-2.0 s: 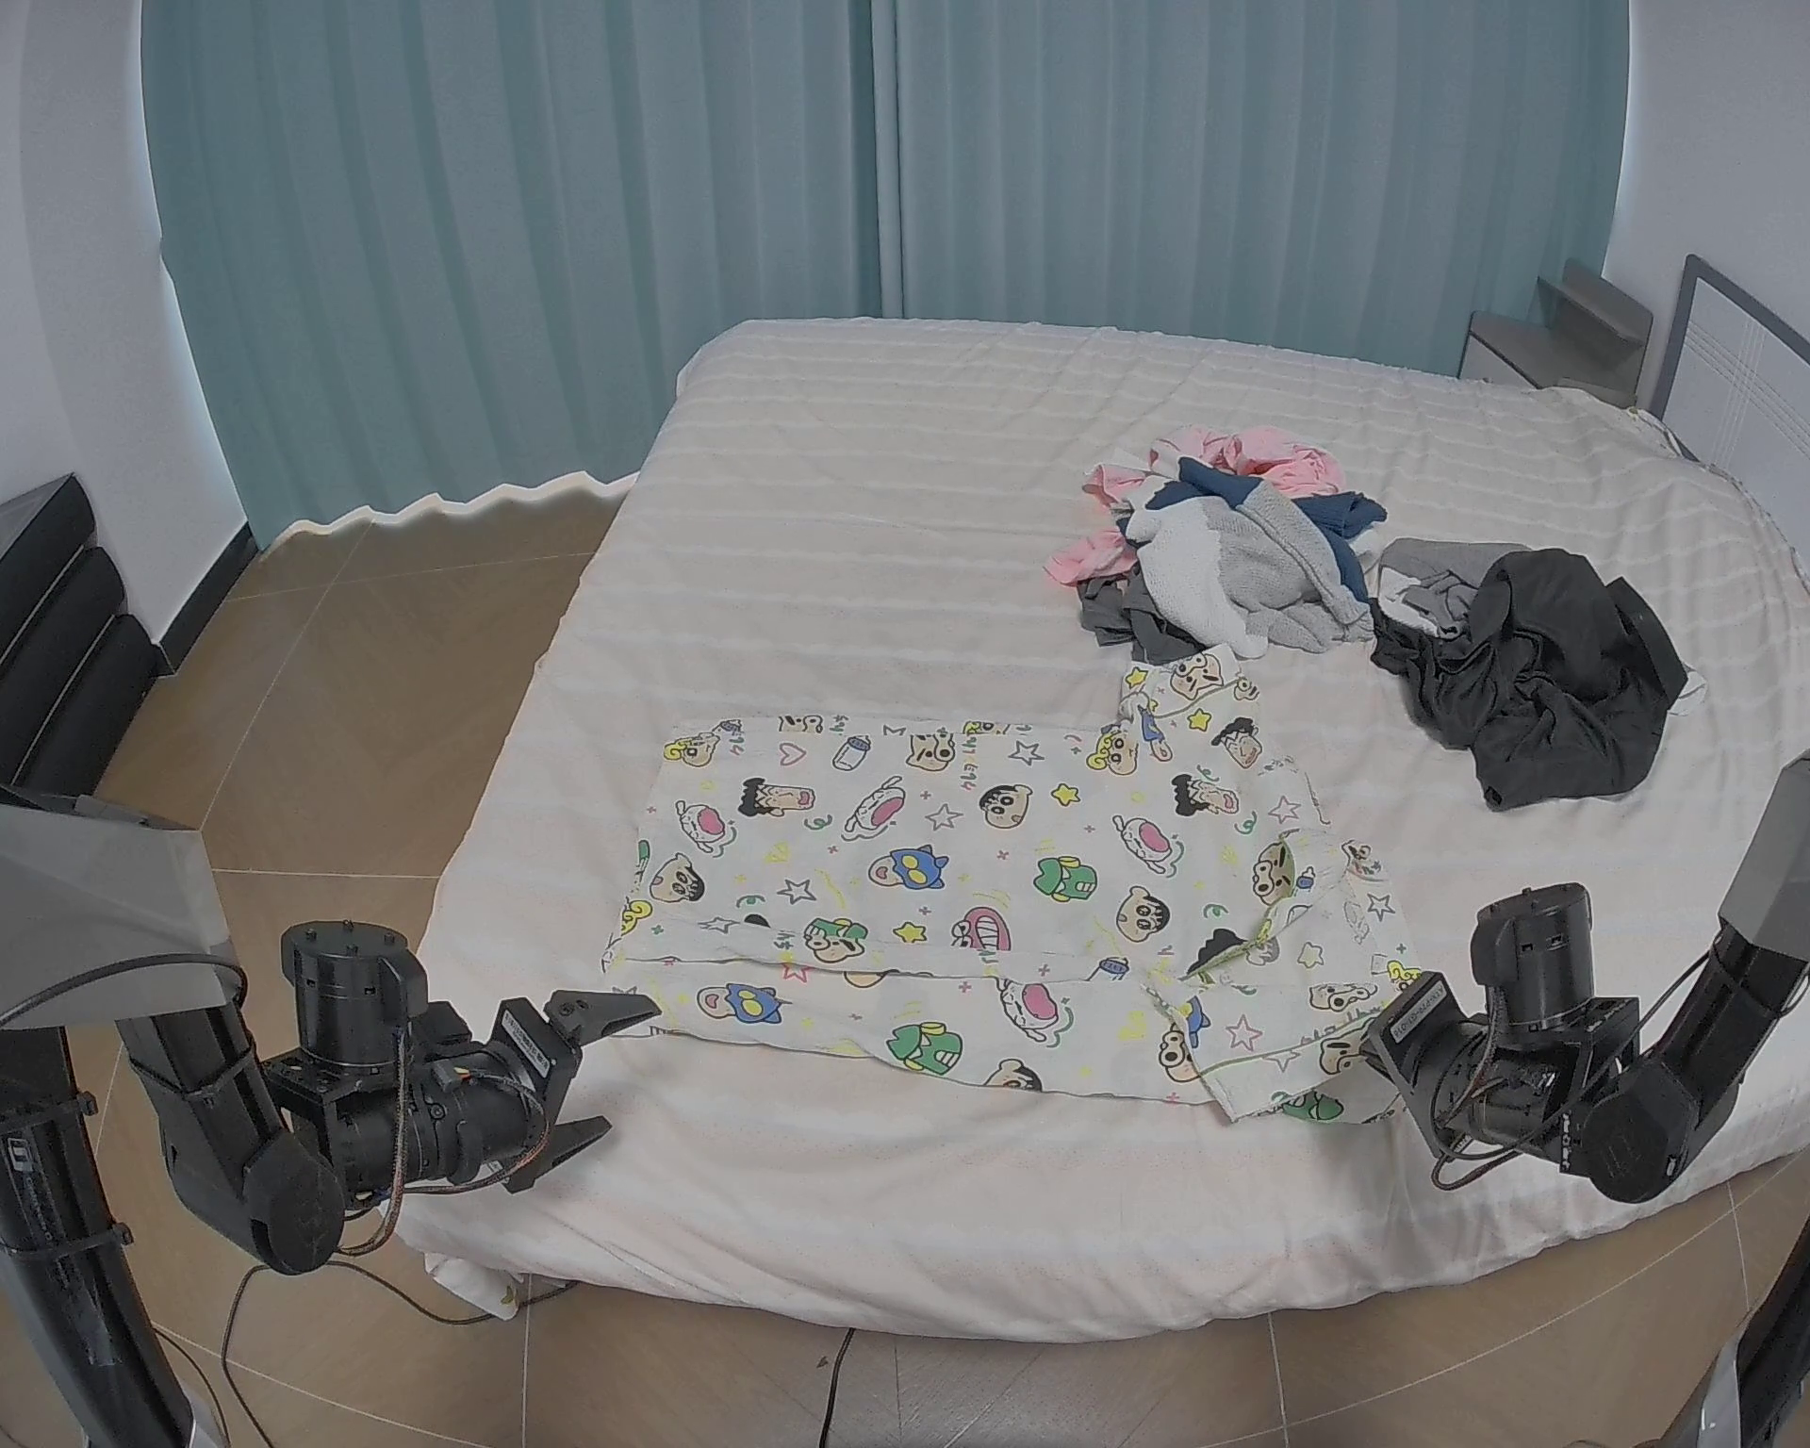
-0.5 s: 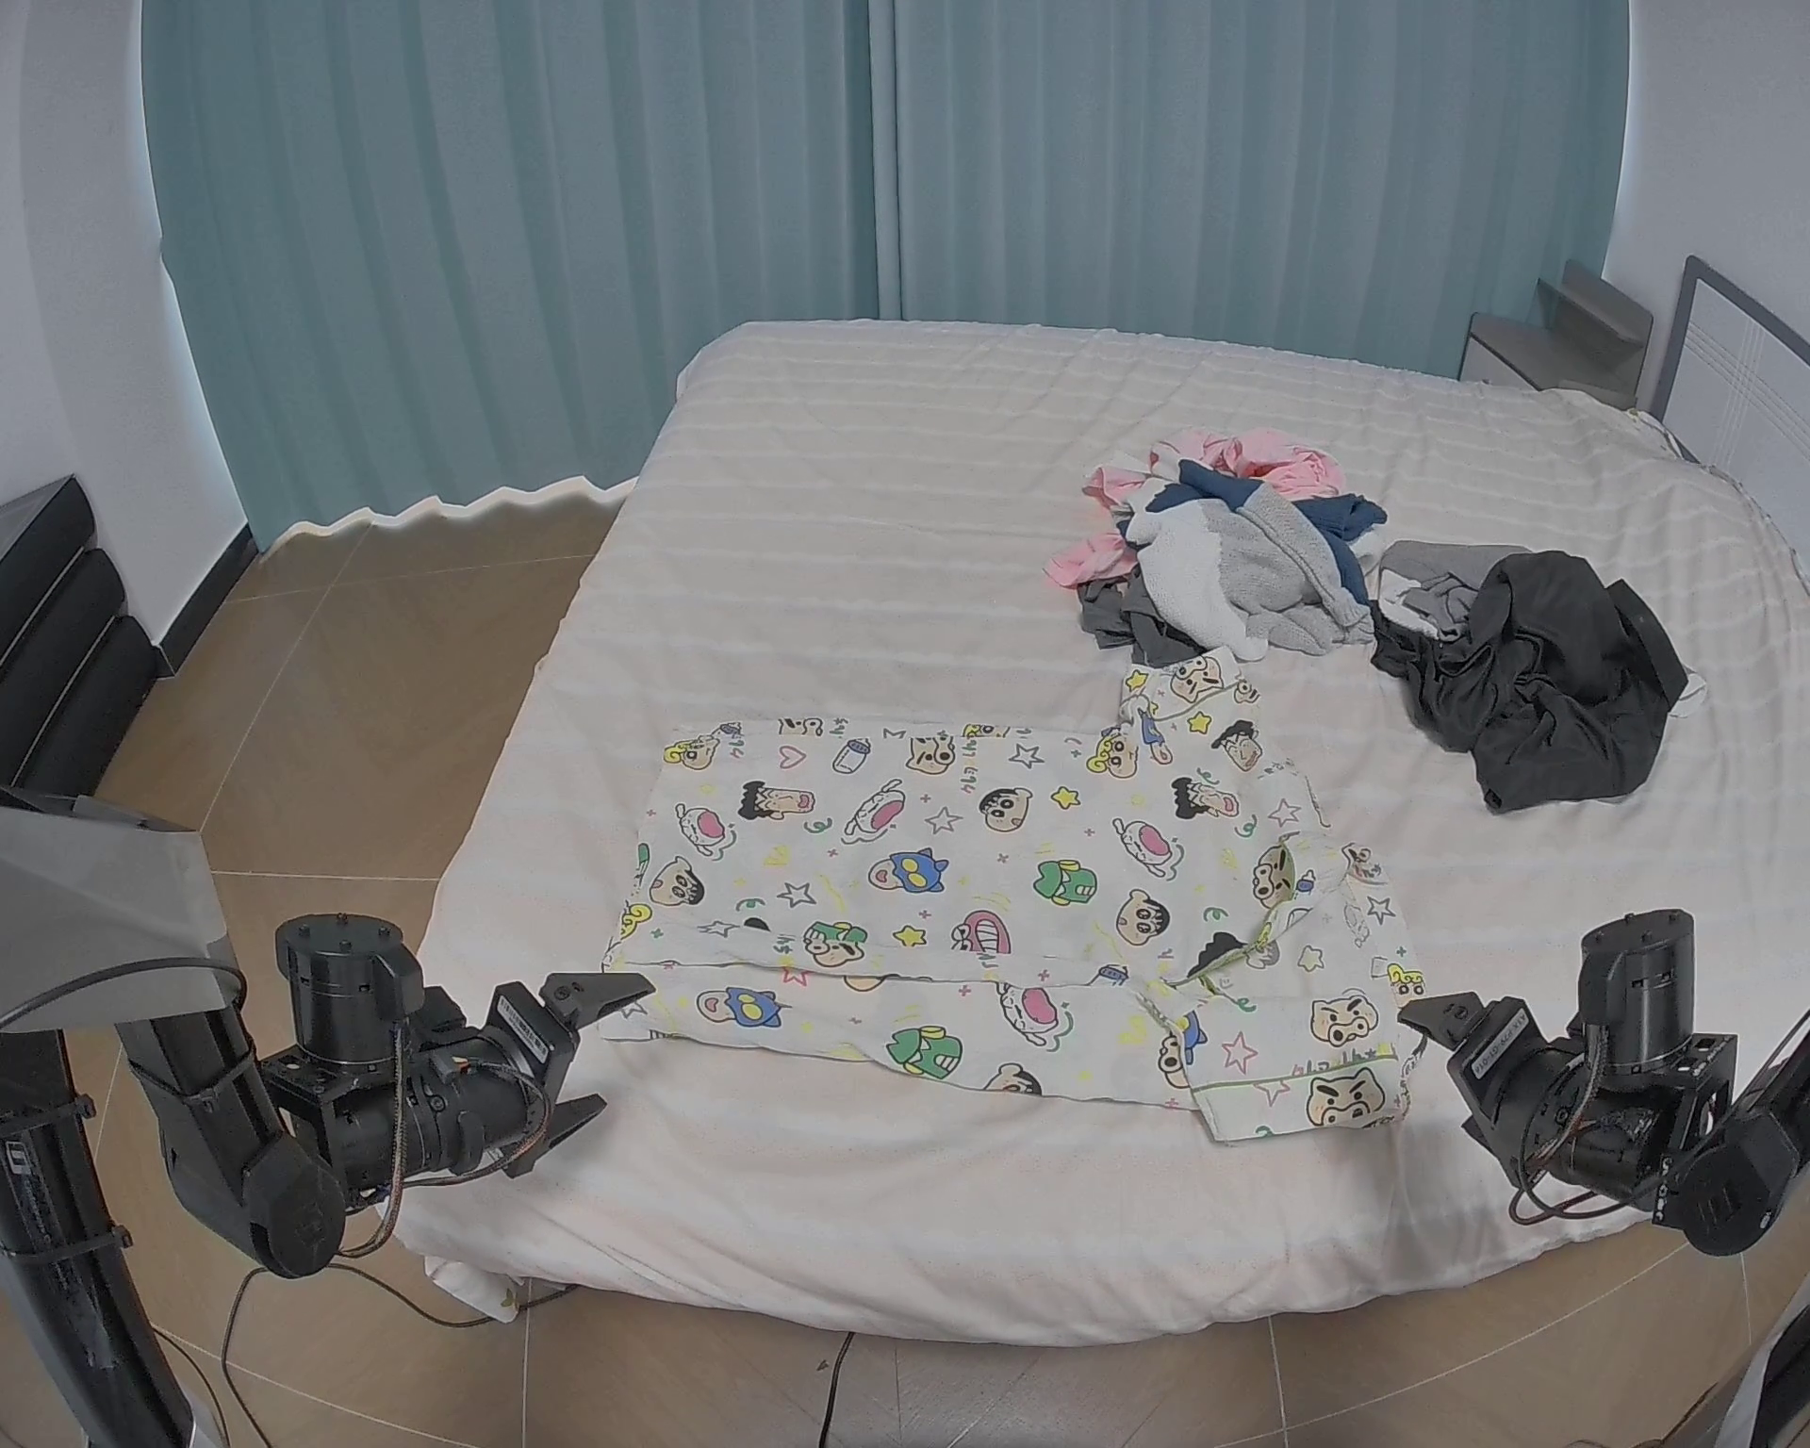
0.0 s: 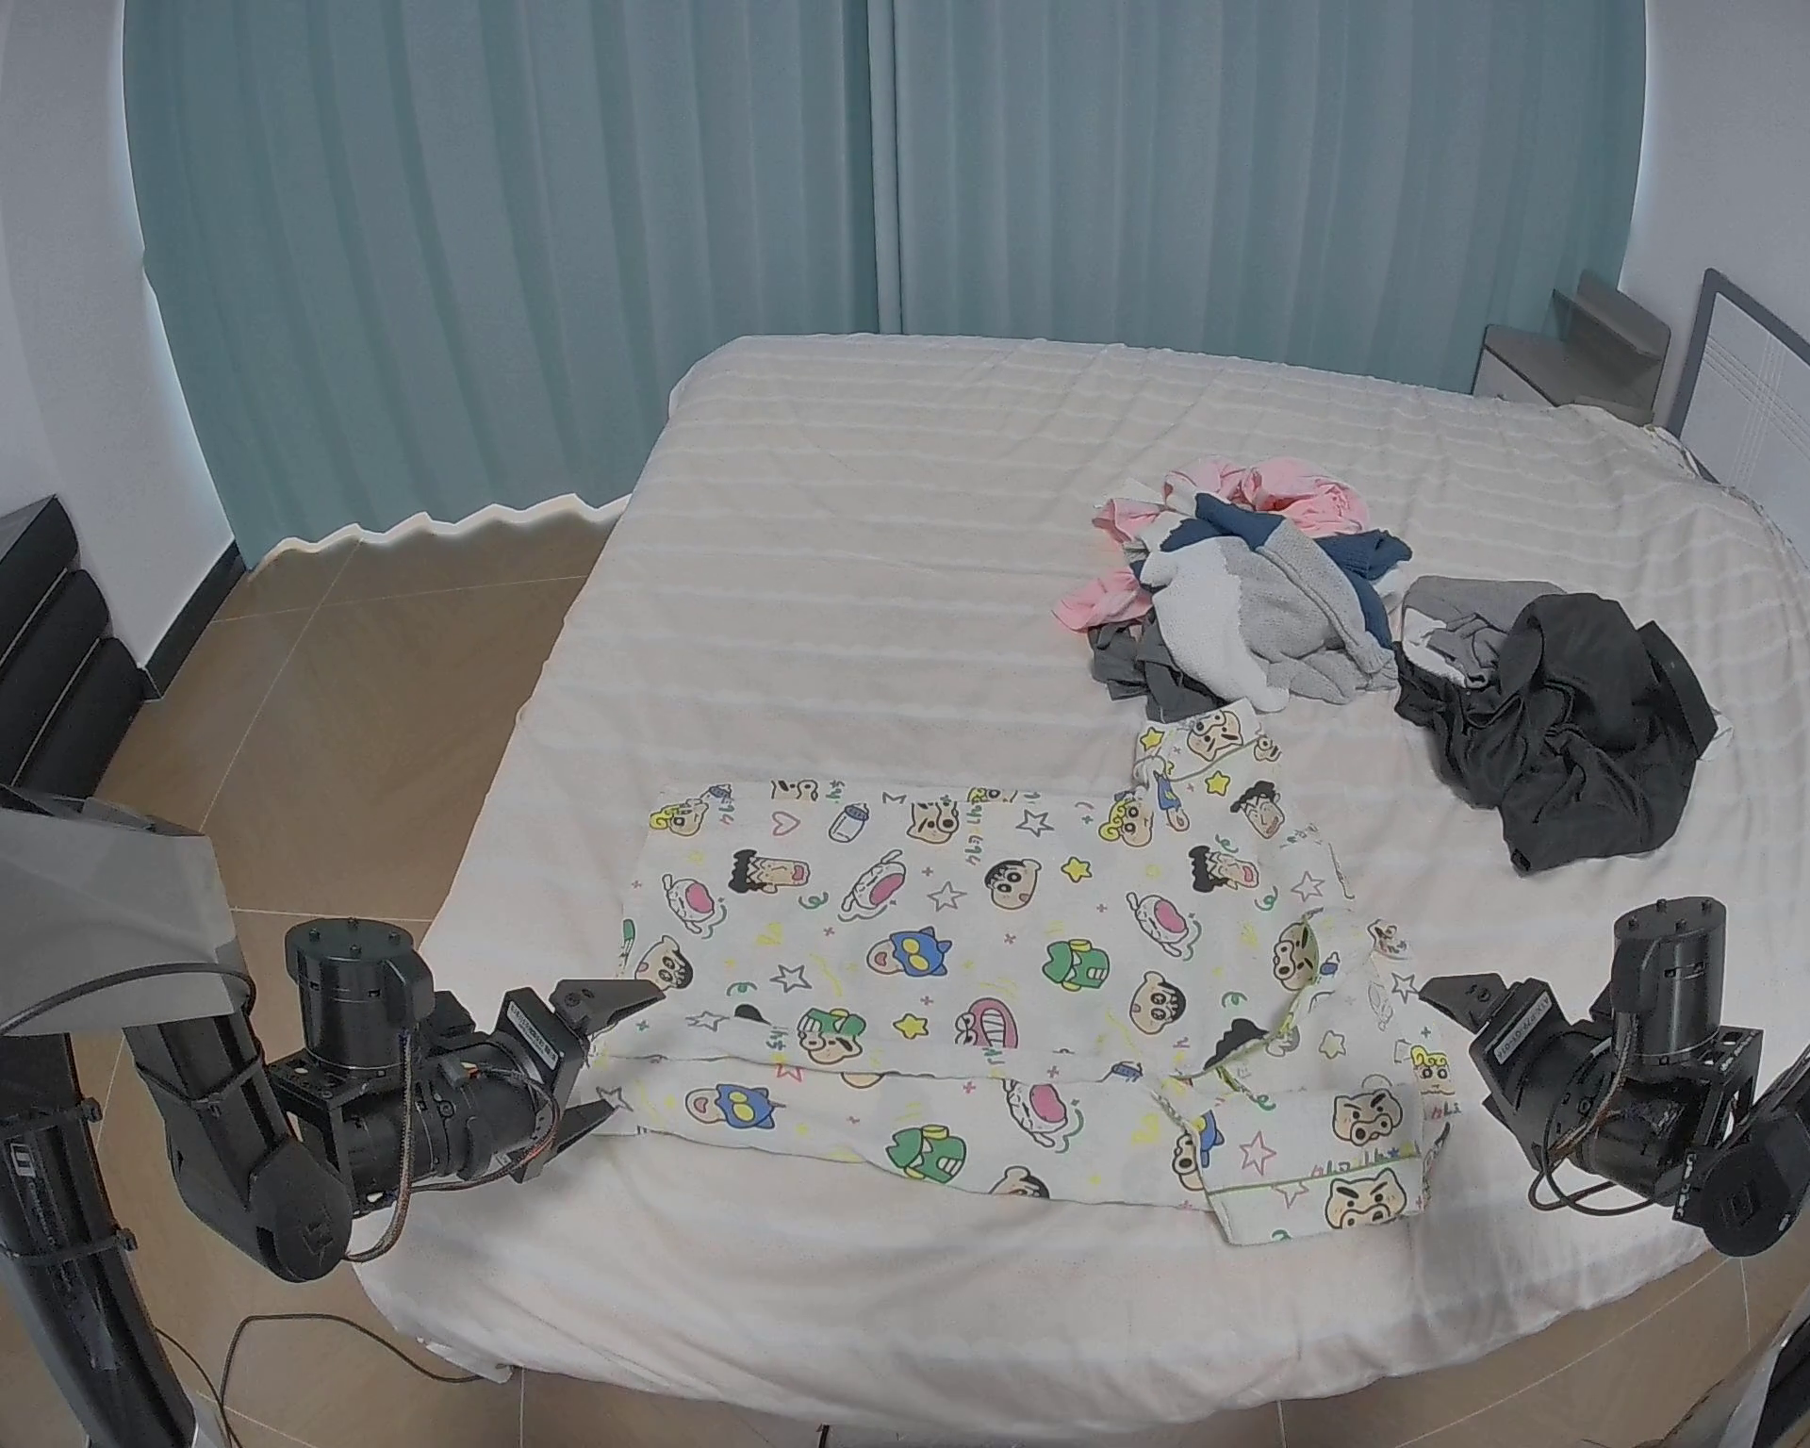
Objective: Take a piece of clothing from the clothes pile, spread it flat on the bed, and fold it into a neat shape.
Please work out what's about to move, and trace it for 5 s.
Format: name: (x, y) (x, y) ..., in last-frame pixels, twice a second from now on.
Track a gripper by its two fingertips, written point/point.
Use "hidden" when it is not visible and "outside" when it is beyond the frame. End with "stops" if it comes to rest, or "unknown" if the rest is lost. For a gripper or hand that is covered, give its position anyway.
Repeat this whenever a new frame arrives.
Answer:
white cartoon-print shirt: (1029, 987) (1035, 1066) (1035, 1072) (1038, 1114) stops
robot's left gripper: (604, 1099)/(649, 990) (602, 1096)/(646, 987) (593, 1074)/(638, 964) (568, 1008)/(632, 918) (539, 950)/(639, 913) (589, 901)/(690, 895) (622, 914)/(720, 908) (675, 921)/(679, 921) (637, 868)/(642, 867) stops
robot's right gripper: (1430, 978)/(1490, 1083) (1435, 972)/(1496, 1075) (1432, 955)/(1496, 1057) (1433, 962)/(1501, 1059) (1432, 975)/(1505, 1065) (1423, 984)/(1499, 1070) (1407, 992)/(1487, 1074) (1408, 940)/(1486, 1028) (1325, 889)/(1419, 946) (1265, 832)/(1357, 871) (1232, 839)/(1322, 872)

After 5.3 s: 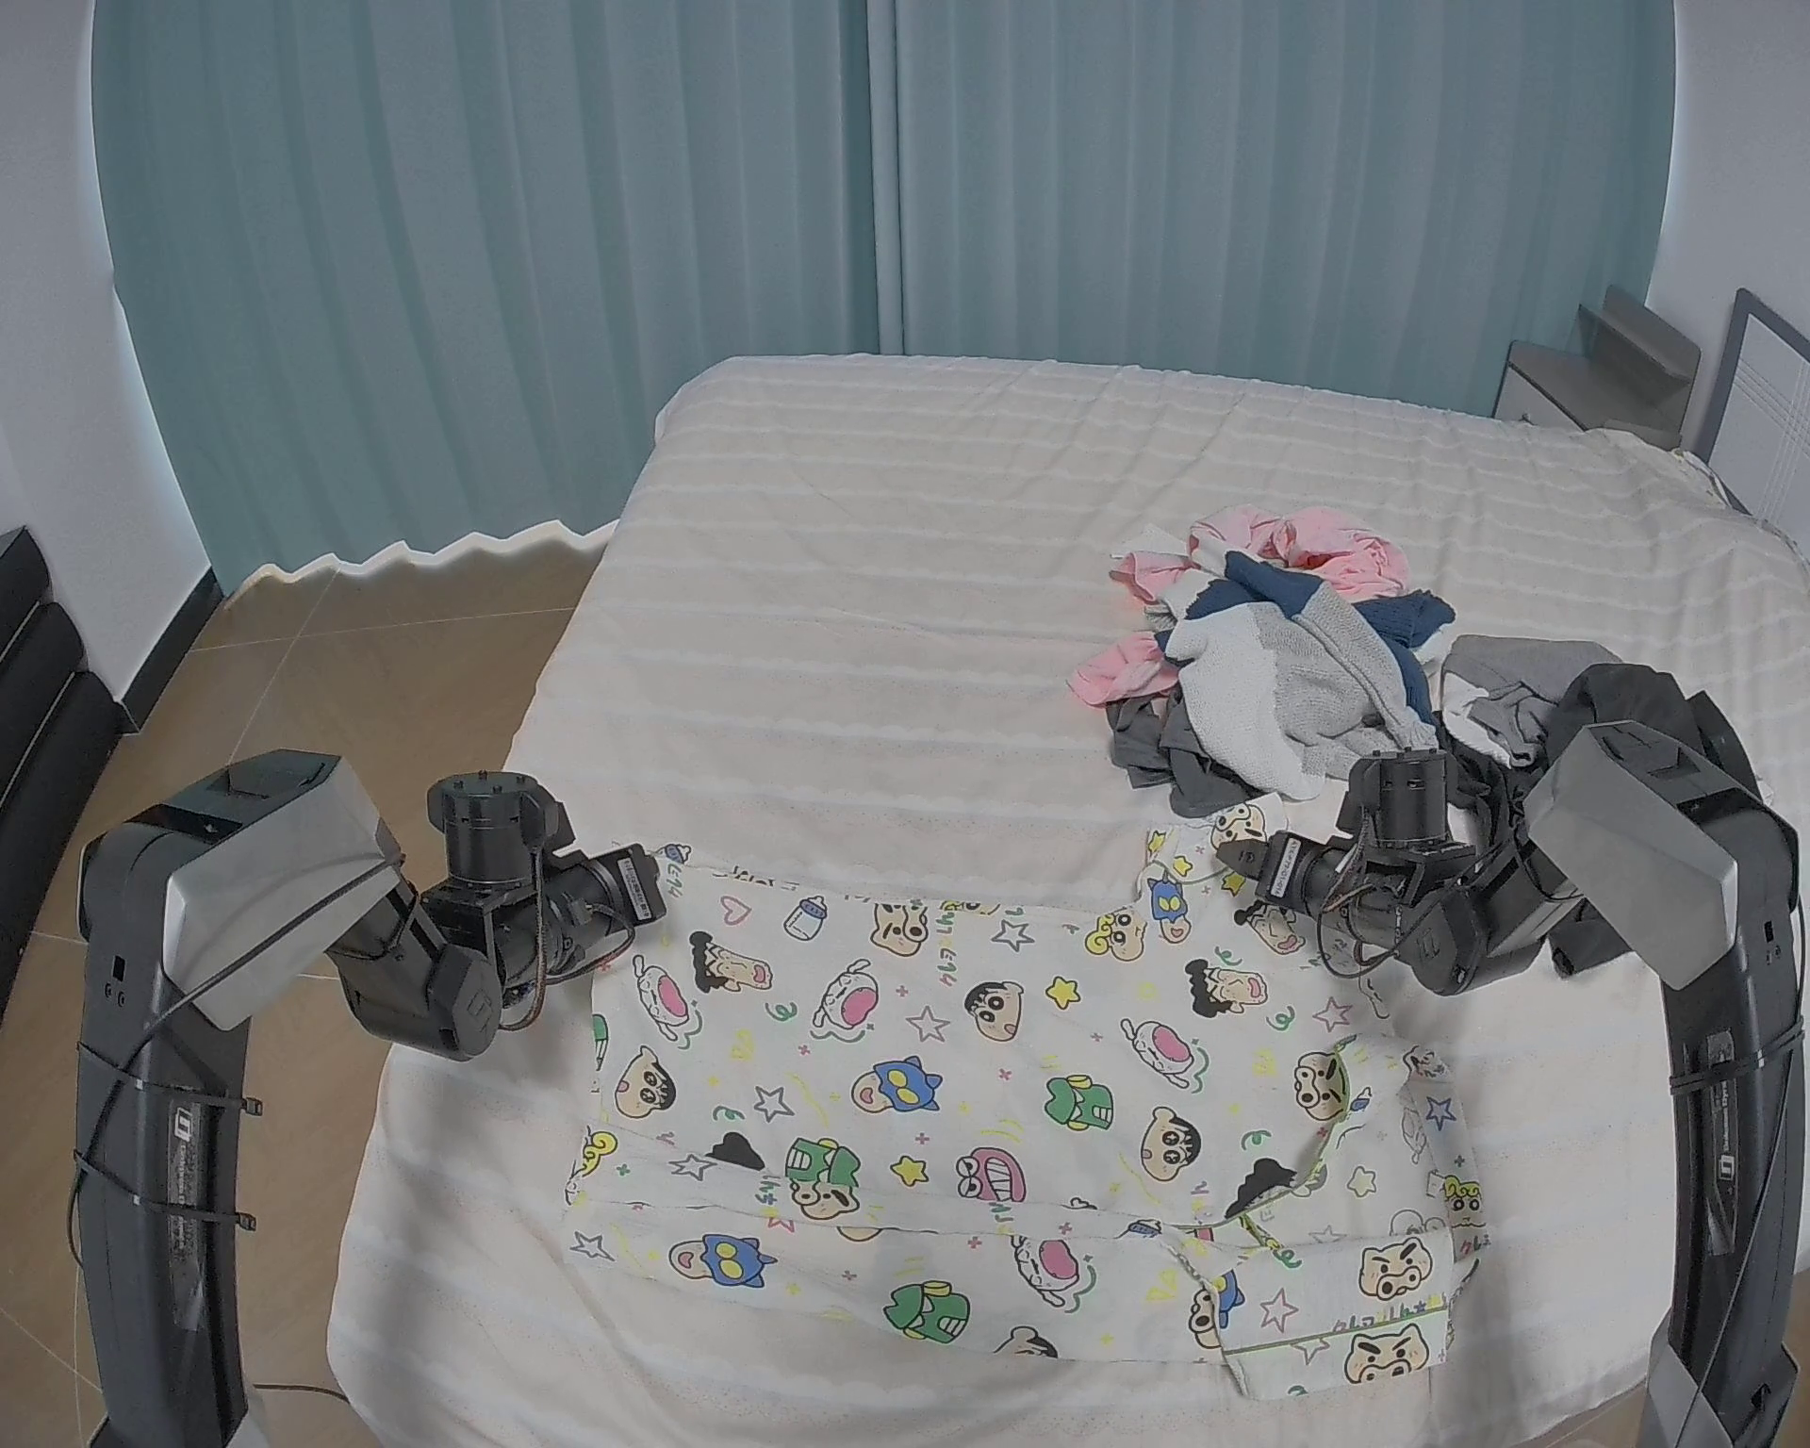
white cartoon-print shirt: (1029, 1109) (1027, 1107) (1023, 1106) (1018, 1106) (1018, 1106) (1018, 1106) (1018, 1122) (1021, 1149) (1025, 1177) (1027, 1198) (1027, 1205)
robot's left gripper: (636, 858)/(640, 857) (635, 861)/(639, 859) (614, 830)/(618, 829) (612, 831)/(616, 830) (611, 836)/(616, 835) (604, 846)/(608, 845) (588, 868)/(592, 867) (565, 908)/(570, 908) (563, 1000)/(568, 1001) (561, 1063)/(566, 1064) (562, 1101)/(567, 1102)
robot's right gripper: (1222, 839)/(1311, 871) (1278, 845)/(1282, 846) (1287, 846)/(1291, 848) (1258, 848)/(1311, 869) (1212, 861)/(1299, 891) (1272, 866)/(1276, 867) (1301, 897)/(1306, 898) (1329, 969)/(1333, 970) (1342, 1051)/(1347, 1051) (1336, 1161)/(1340, 1160) (1344, 1182)/(1348, 1181)

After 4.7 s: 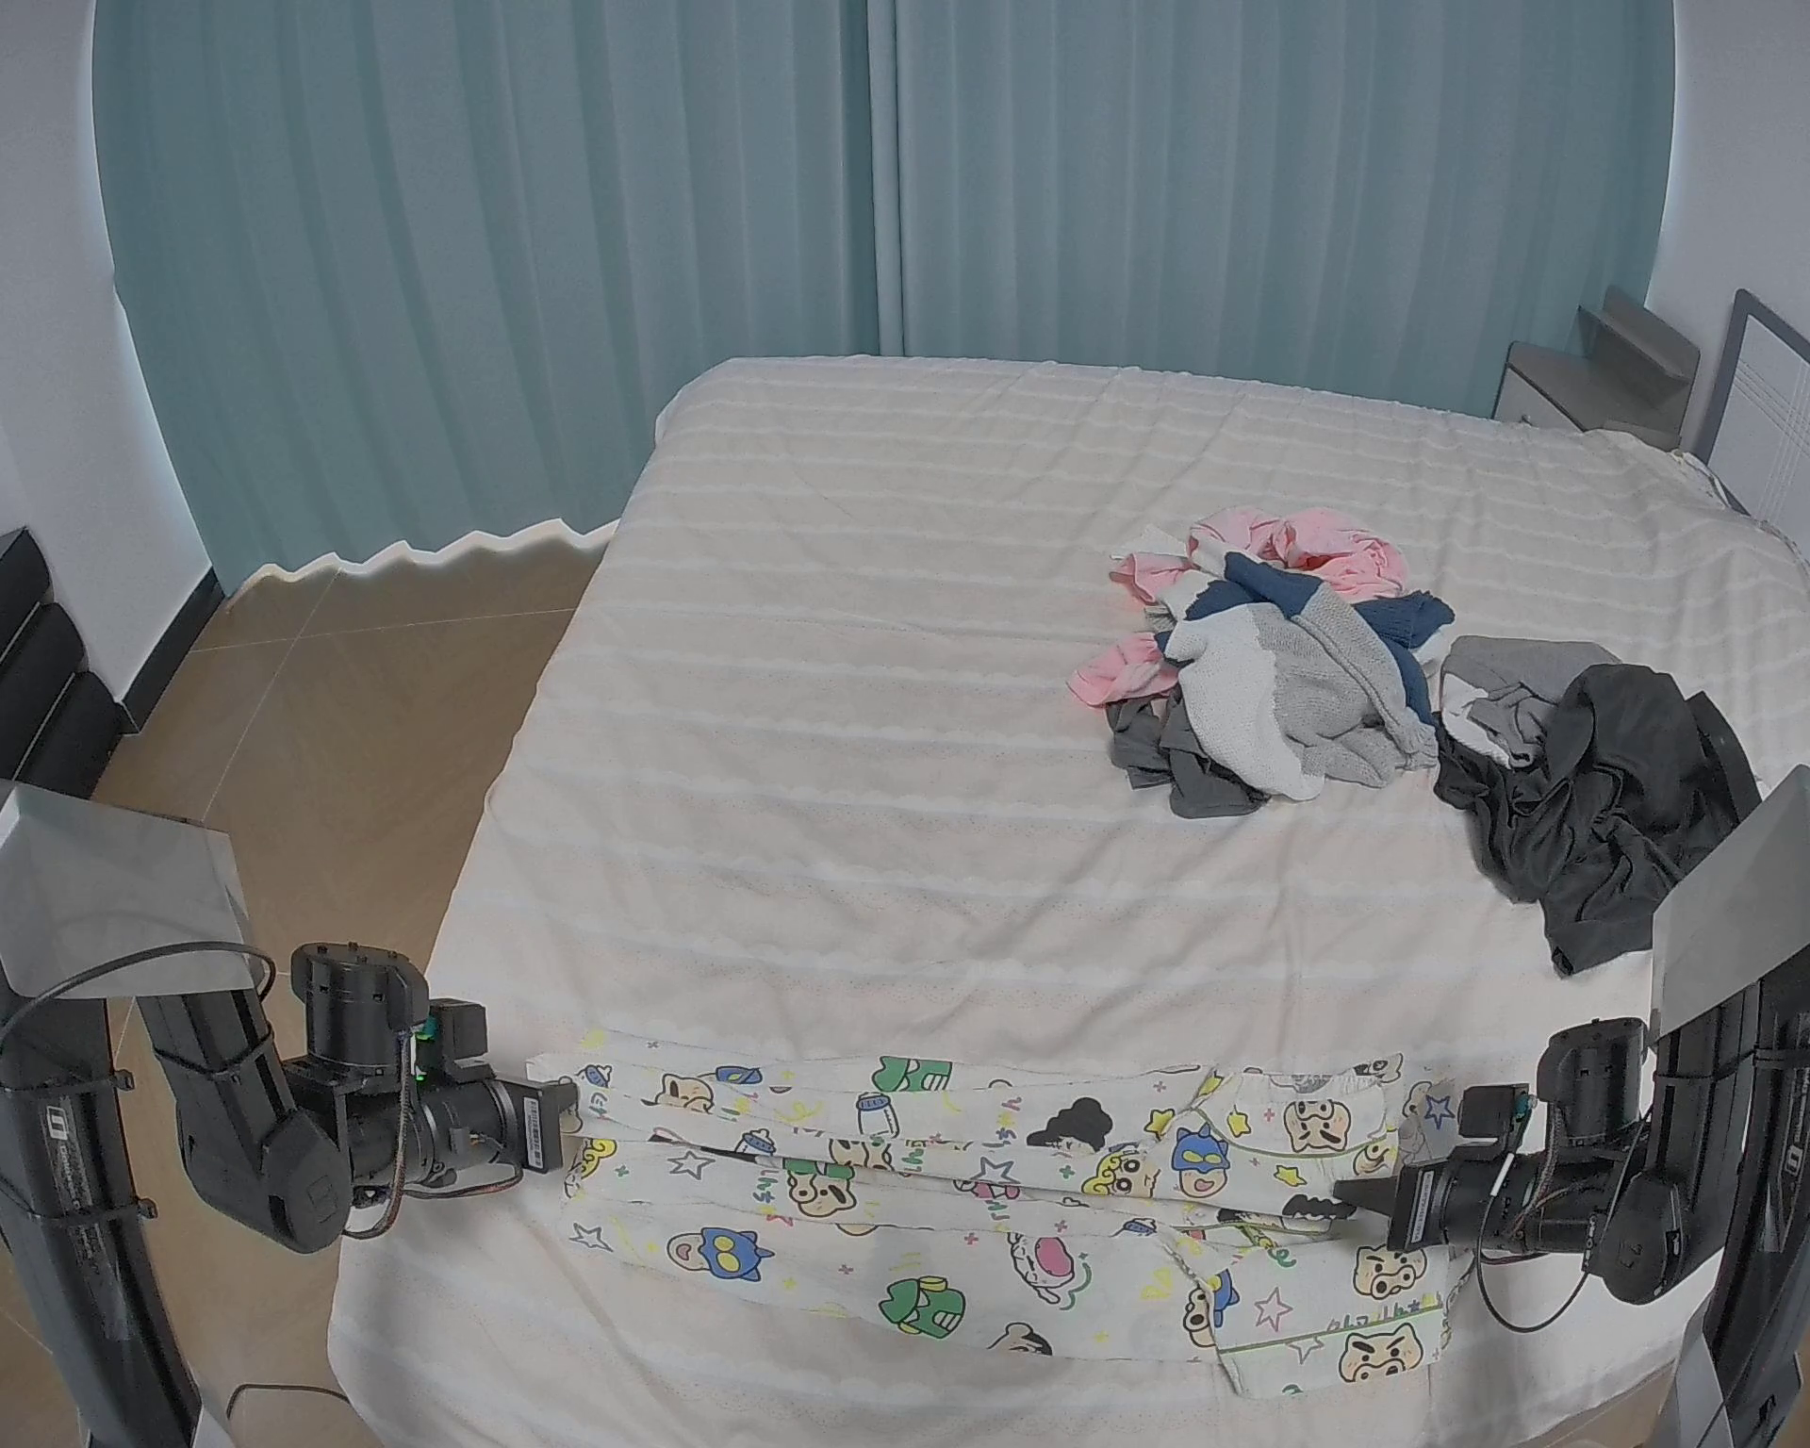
robot's left gripper: (559, 1084)/(564, 1085) (554, 1105)/(586, 1113) (498, 1066)/(601, 1059) (469, 1116)/(530, 1037) (498, 1140)/(533, 1053) (493, 1148)/(531, 1066) stops
robot's right gripper: (1340, 1178)/(1344, 1177) (1340, 1183)/(1365, 1180) (1365, 1124)/(1444, 1126) (1401, 1059)/(1475, 1077) (1332, 1014)/(1415, 1036) (1286, 1033)/(1373, 1056) (1328, 1066)/(1356, 1074) (1377, 1072)/(1381, 1073) (1345, 1034)/(1428, 1064) (1264, 971)/(1363, 991) (1172, 1034)/(1282, 1037)

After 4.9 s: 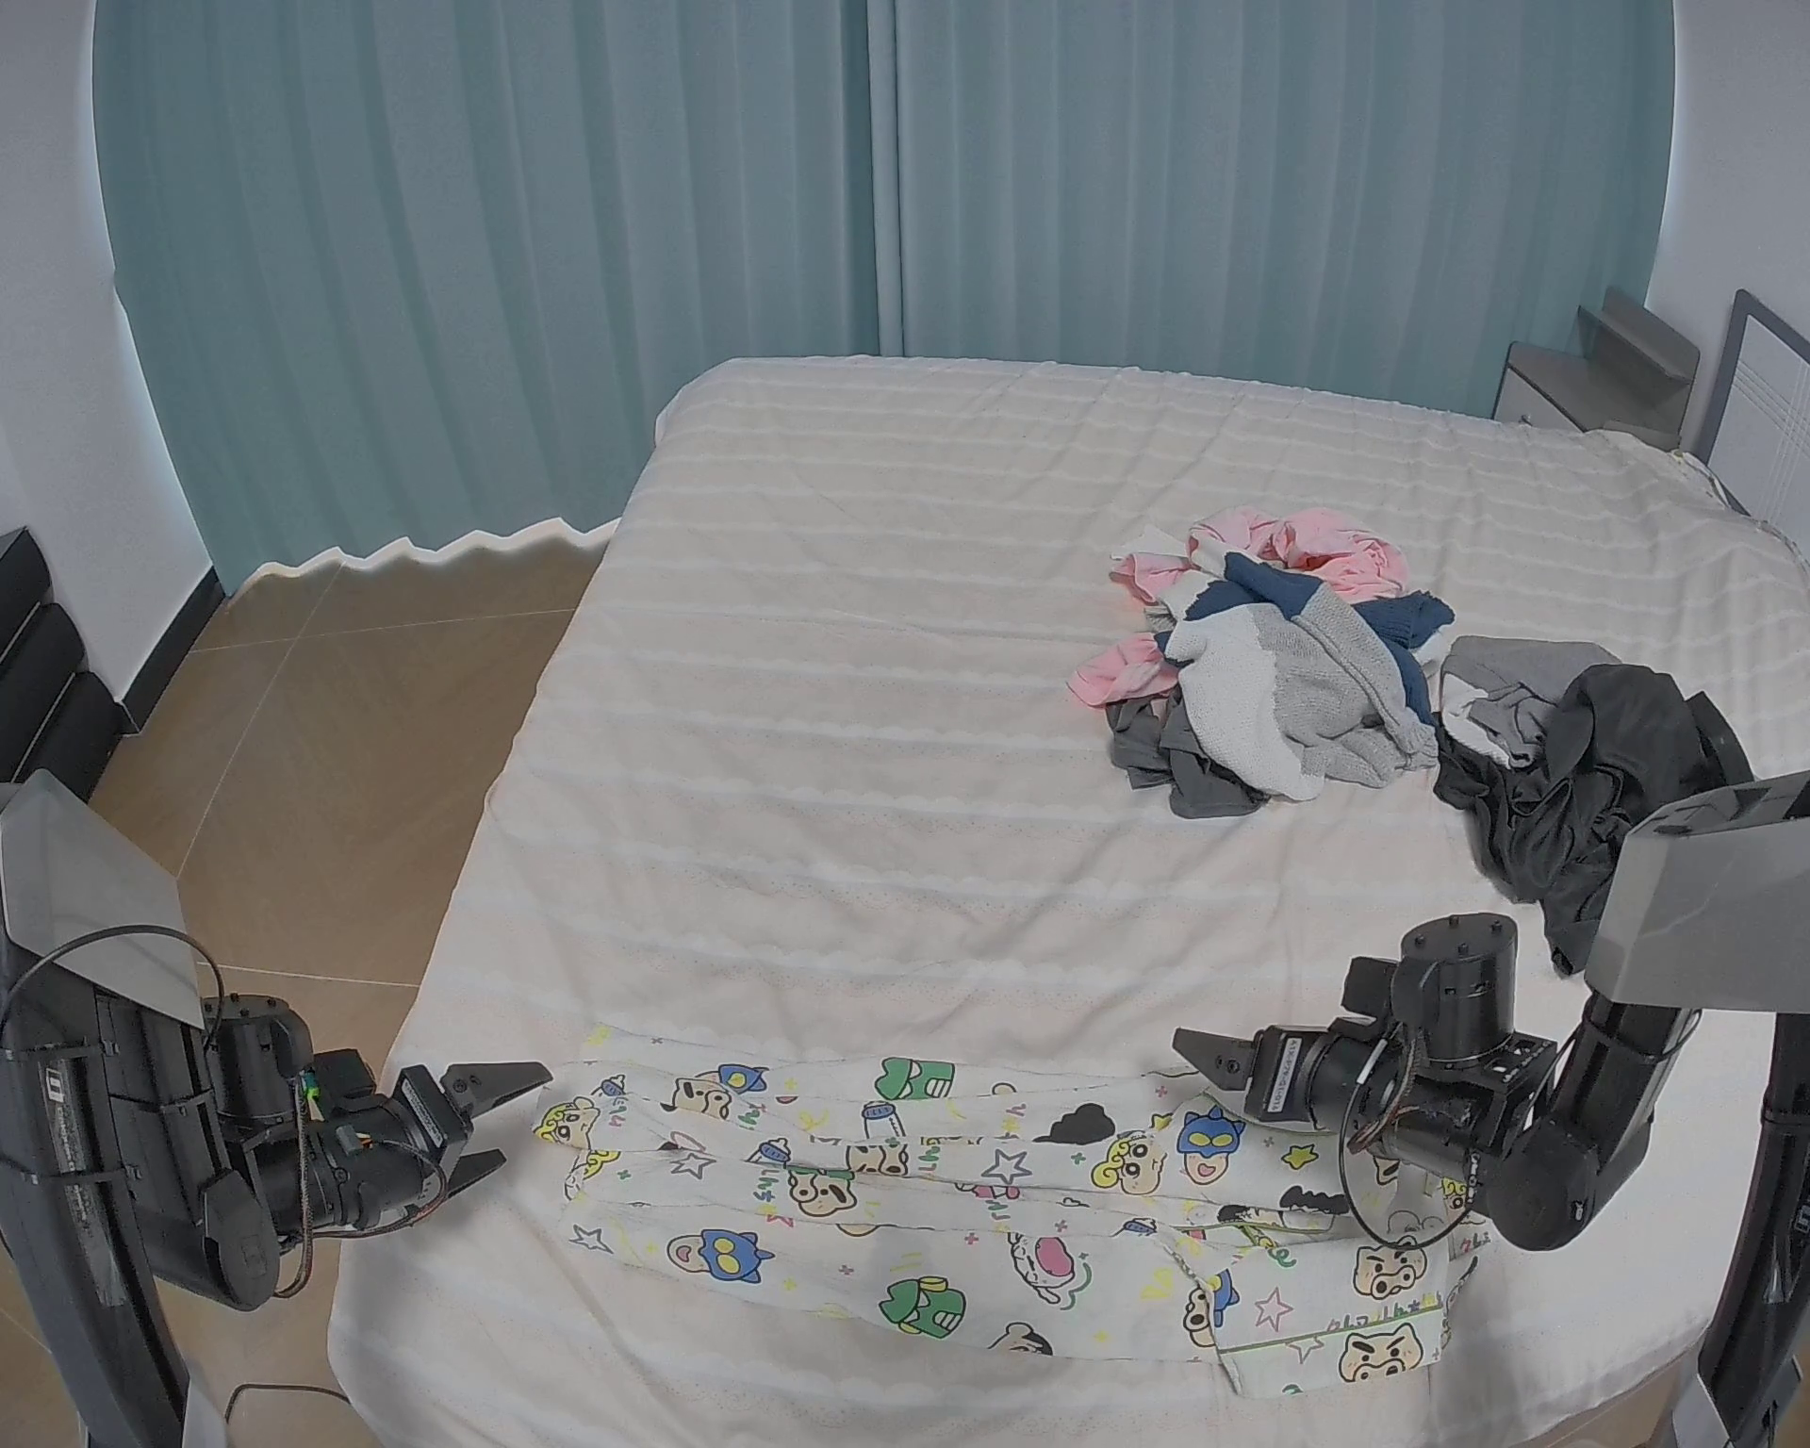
robot's left gripper: (495, 1152)/(536, 1073) (495, 1154)/(538, 1077) (495, 1154)/(538, 1077) (495, 1154)/(538, 1077) (494, 1158)/(538, 1082) (501, 1106)/(576, 1062) (529, 1100)/(634, 1089) (568, 1110)/(681, 1116) (572, 1139)/(684, 1146) (629, 1148)/(638, 1149) (599, 1140)/(606, 1140)
robot's right gripper: (1181, 1020)/(1291, 1026) (1157, 1053)/(1267, 1053) (1208, 1046)/(1213, 1046) (1193, 1034)/(1206, 1033) (1255, 920)/(1361, 934) (1492, 860)/(1580, 892) (1520, 834)/(1602, 865) (1539, 825)/(1615, 856) (1541, 823)/(1617, 855) (1531, 833)/(1608, 863) (1529, 834)/(1606, 863)

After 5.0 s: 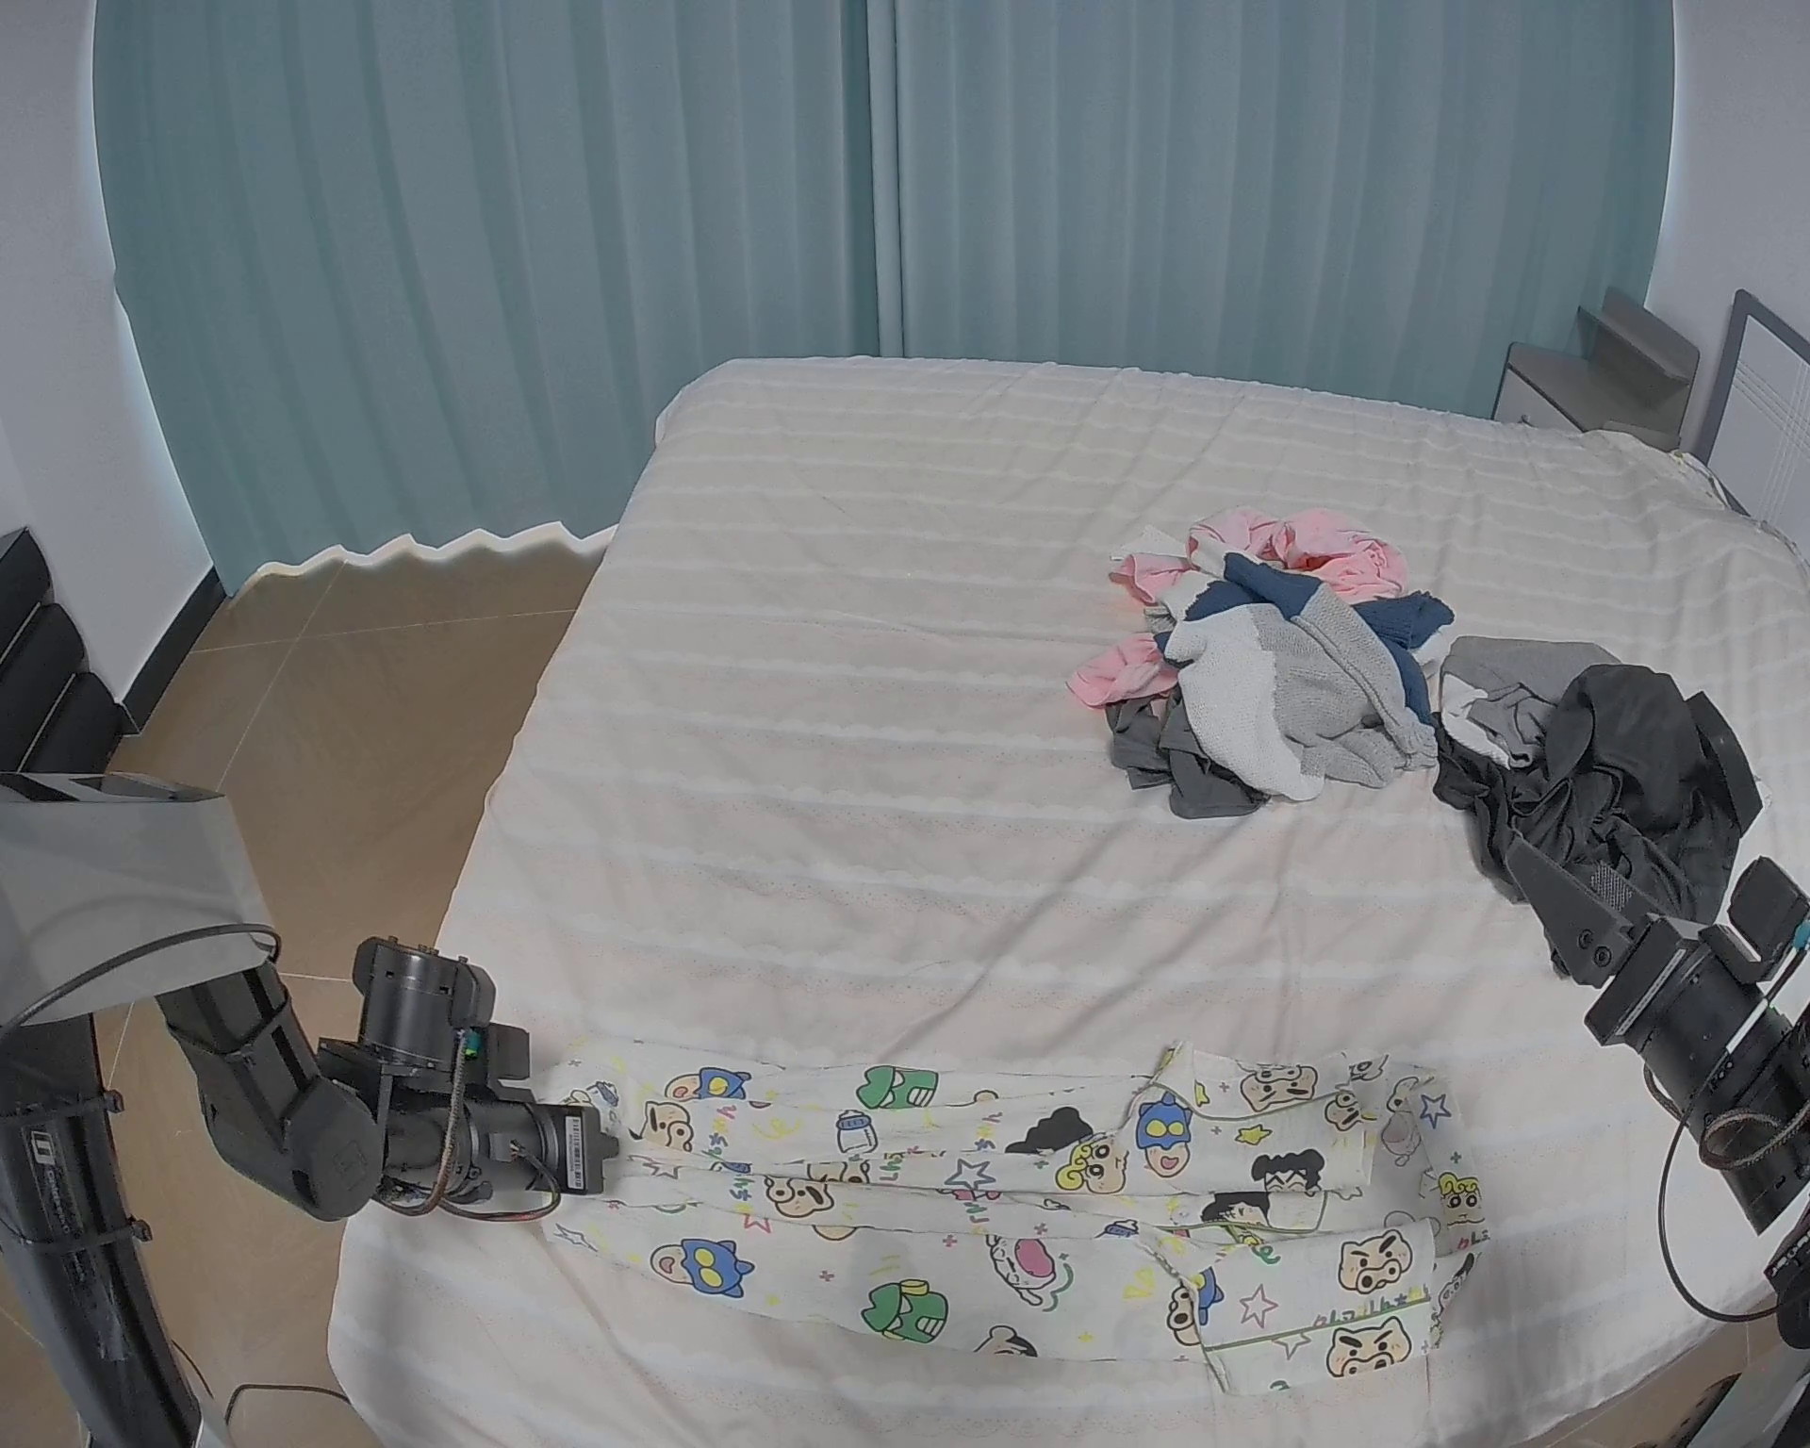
white cartoon-print shirt: (1018, 1208) (953, 1199) (812, 1176) (695, 1152) (702, 1143) (747, 1149) (797, 1156) (839, 1164) (857, 1179) stops
robot's left gripper: (599, 1140)/(606, 1140) (500, 1108)/(506, 1108) (349, 1050)/(354, 1047) (238, 998)/(242, 995) (306, 958)/(311, 955) (504, 959)/(512, 958) (794, 1000)/(804, 999) (925, 1049)/(944, 1047) (871, 1005)/(1034, 971) (636, 1023)/(773, 976) (410, 1137)/(470, 1072)
robot's right gripper: (1529, 834)/(1606, 863) (1529, 834)/(1606, 863) (1530, 833)/(1607, 863) (1543, 825)/(1616, 856) (1548, 820)/(1617, 855) (1547, 820)/(1616, 857) (1534, 845)/(1606, 878) (1533, 846)/(1606, 879) (1533, 847)/(1605, 880) (1475, 891)/(1550, 916) (1138, 1056)/(1249, 1060)

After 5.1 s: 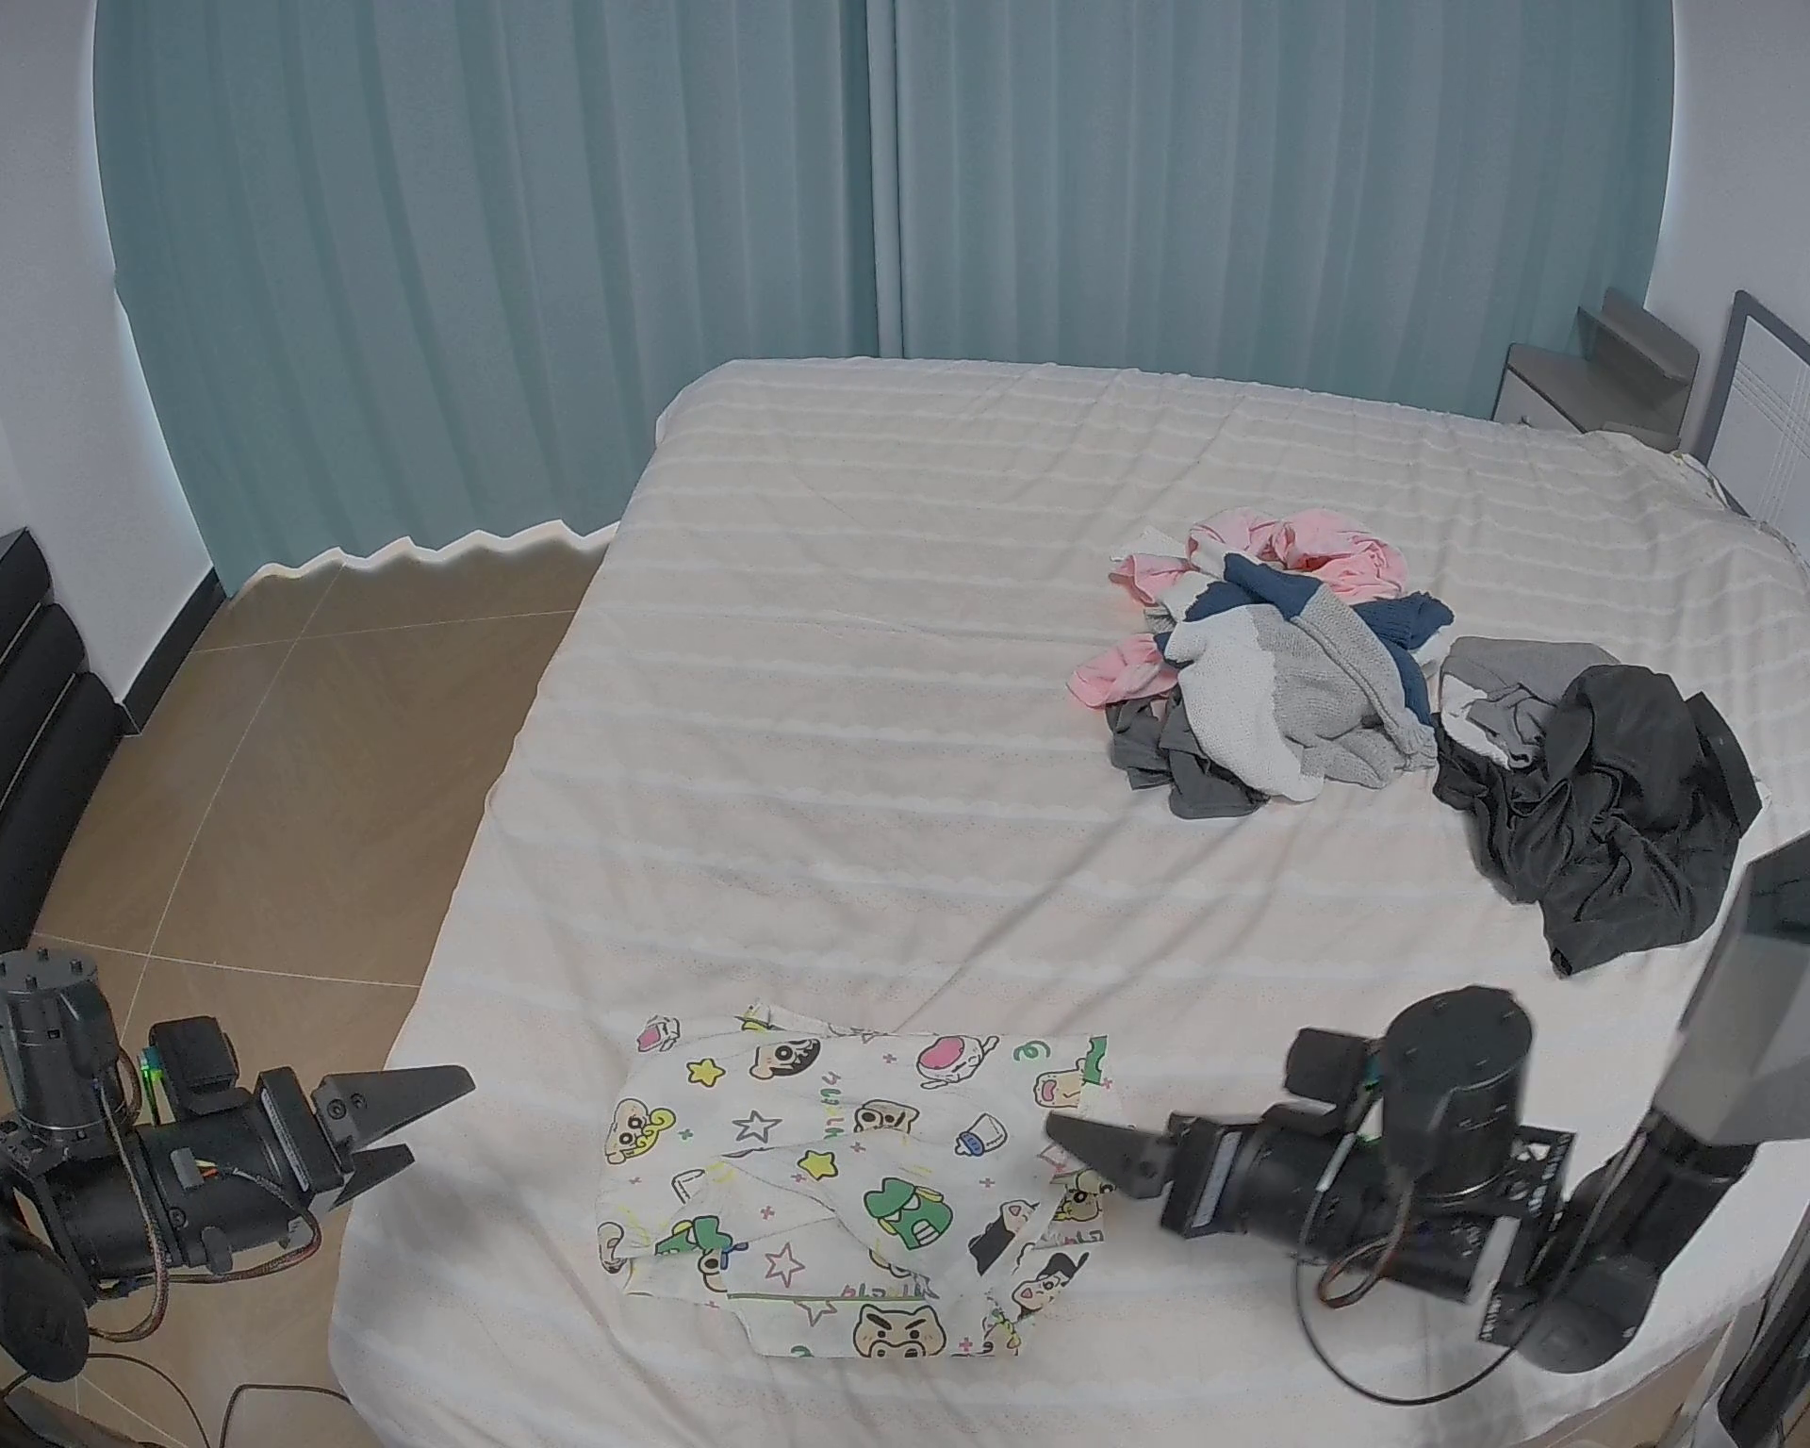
robot's left gripper: (402, 1151)/(456, 1083) (408, 1184)/(452, 1110) (401, 1177)/(445, 1100) (400, 1177)/(444, 1099) (401, 1177)/(444, 1100) (401, 1179)/(445, 1102) (383, 1118)/(431, 1035) (441, 1083)/(532, 1072) (569, 1156)/(660, 1165) (617, 1142)/(709, 1140) (643, 1142)/(738, 1135)
robot's right gripper: (1056, 1104)/(1173, 1106) (889, 1248)/(1014, 1242) (828, 1257)/(955, 1249) (926, 1257)/(932, 1256) (1029, 1260)/(1035, 1259) (1080, 1249)/(1086, 1249) (1058, 1233)/(1174, 1227) (1052, 1164)/(1170, 1172) (995, 1132)/(1113, 1146) (952, 1139)/(1071, 1152) (924, 1139)/(1044, 1150)

